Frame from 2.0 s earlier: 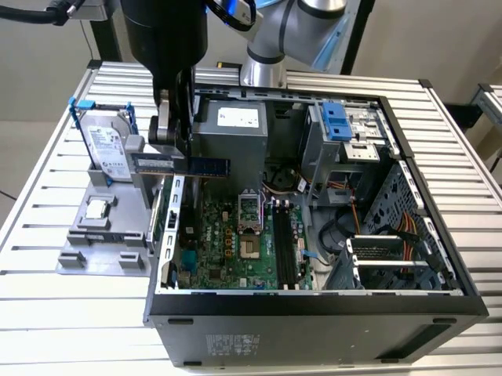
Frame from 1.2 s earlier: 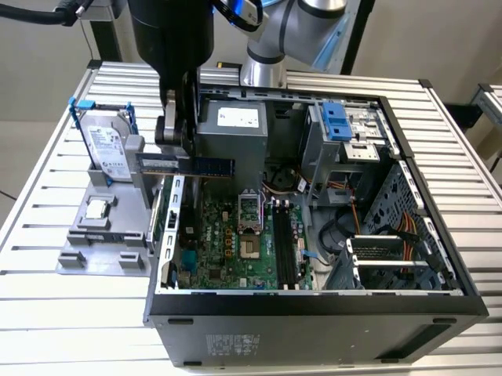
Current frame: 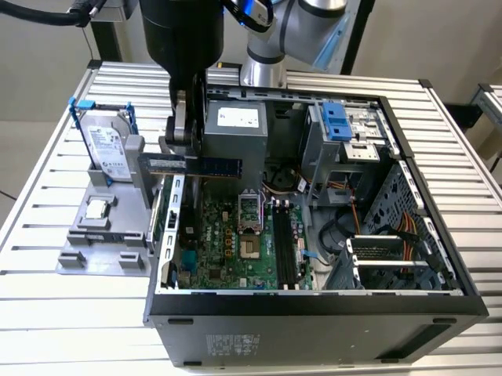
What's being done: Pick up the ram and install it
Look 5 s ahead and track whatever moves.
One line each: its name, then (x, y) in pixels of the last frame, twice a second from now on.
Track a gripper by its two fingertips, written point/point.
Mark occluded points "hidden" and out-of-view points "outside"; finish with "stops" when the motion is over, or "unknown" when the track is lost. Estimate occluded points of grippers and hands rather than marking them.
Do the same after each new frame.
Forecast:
dark blue RAM stick: (192, 165) (195, 165) (198, 165) (200, 165) (203, 165) (205, 165) (208, 165) (211, 165) (214, 165) (216, 165) (219, 165)
black robot gripper: (193, 169)/(193, 164) (196, 169)/(196, 164) (198, 169)/(198, 164) (201, 169)/(201, 164) (203, 169)/(204, 164) (205, 169)/(206, 164) (208, 169)/(209, 164) (211, 169)/(211, 164) (215, 169)/(215, 164) (218, 169)/(218, 164) (220, 169)/(220, 164)

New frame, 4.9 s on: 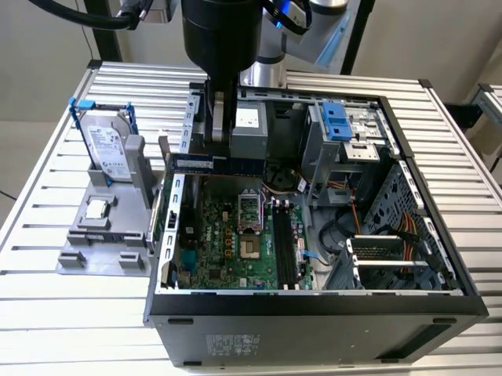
dark blue RAM stick: (218, 165) (221, 165) (223, 165) (226, 165) (229, 165) (232, 165) (235, 165) (237, 165) (241, 165) (244, 165) (247, 165)
black robot gripper: (220, 169)/(220, 164) (222, 169)/(222, 164) (225, 169)/(225, 164) (227, 169)/(227, 164) (230, 169)/(230, 164) (233, 169)/(233, 164) (236, 169)/(236, 164) (239, 169)/(239, 164) (242, 169)/(242, 164) (245, 169)/(245, 164) (248, 169)/(248, 164)

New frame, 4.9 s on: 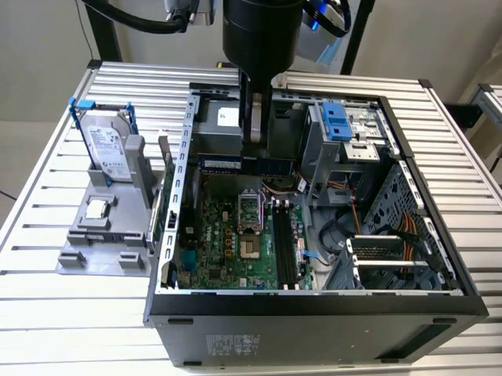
dark blue RAM stick: (246, 165) (249, 165) (251, 165) (255, 166) (258, 166) (261, 166) (264, 166) (268, 166) (271, 166) (274, 166) (276, 166)
black robot gripper: (248, 169)/(248, 164) (251, 169)/(251, 164) (254, 169)/(254, 165) (257, 170)/(257, 165) (261, 170)/(261, 165) (264, 170)/(264, 165) (267, 170)/(267, 165) (270, 170)/(270, 165) (273, 170)/(273, 165) (276, 170)/(276, 165) (279, 170)/(279, 166)

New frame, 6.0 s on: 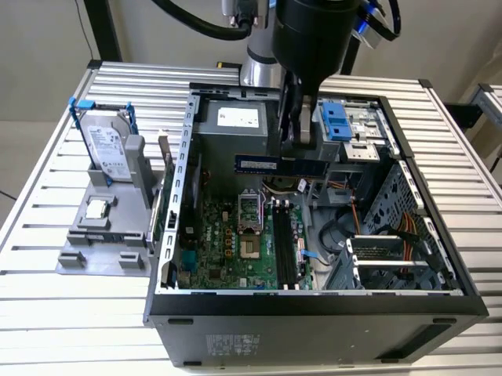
dark blue RAM stick: (282, 167) (285, 167) (288, 167) (291, 167) (294, 167) (297, 167) (301, 167) (303, 166) (304, 165) (306, 162) (307, 156)
black robot gripper: (285, 171)/(284, 166) (288, 171)/(287, 166) (292, 171)/(291, 166) (295, 171)/(294, 166) (298, 171)/(297, 166) (301, 171)/(301, 166) (304, 171)/(304, 166) (306, 170)/(306, 165) (308, 169)/(307, 164) (309, 166)/(308, 161) (310, 160)/(309, 155)

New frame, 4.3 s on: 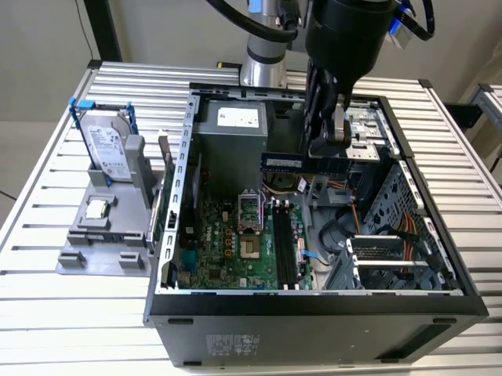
dark blue RAM stick: (305, 164) (306, 158) (307, 152) (308, 146) stops
black robot gripper: (309, 168)/(308, 164) (310, 162)/(309, 158) (310, 156)/(309, 151) (311, 150)/(310, 145) stops

